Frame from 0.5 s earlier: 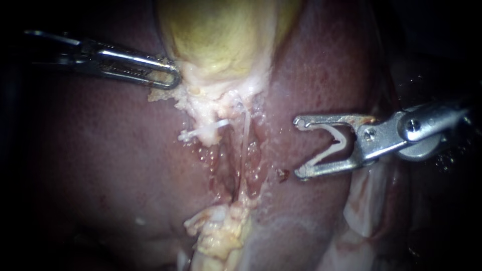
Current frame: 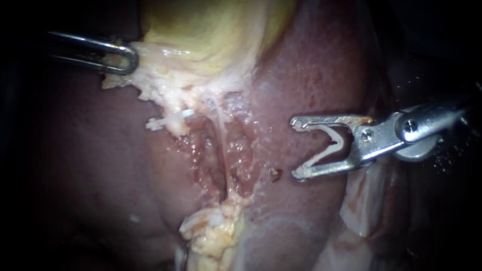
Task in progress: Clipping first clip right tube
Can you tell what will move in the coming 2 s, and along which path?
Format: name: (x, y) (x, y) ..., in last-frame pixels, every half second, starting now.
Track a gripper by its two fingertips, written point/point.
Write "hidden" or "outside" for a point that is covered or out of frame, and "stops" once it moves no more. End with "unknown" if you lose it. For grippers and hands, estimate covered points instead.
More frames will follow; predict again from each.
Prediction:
white surgical clip: (319, 147) (278, 171) (243, 185) (232, 203) (233, 217)
right gripper: (291, 122)/(292, 176) (252, 151)/(253, 198) (221, 167)/(220, 209) (205, 187)/(210, 229) (204, 202)/(211, 243)

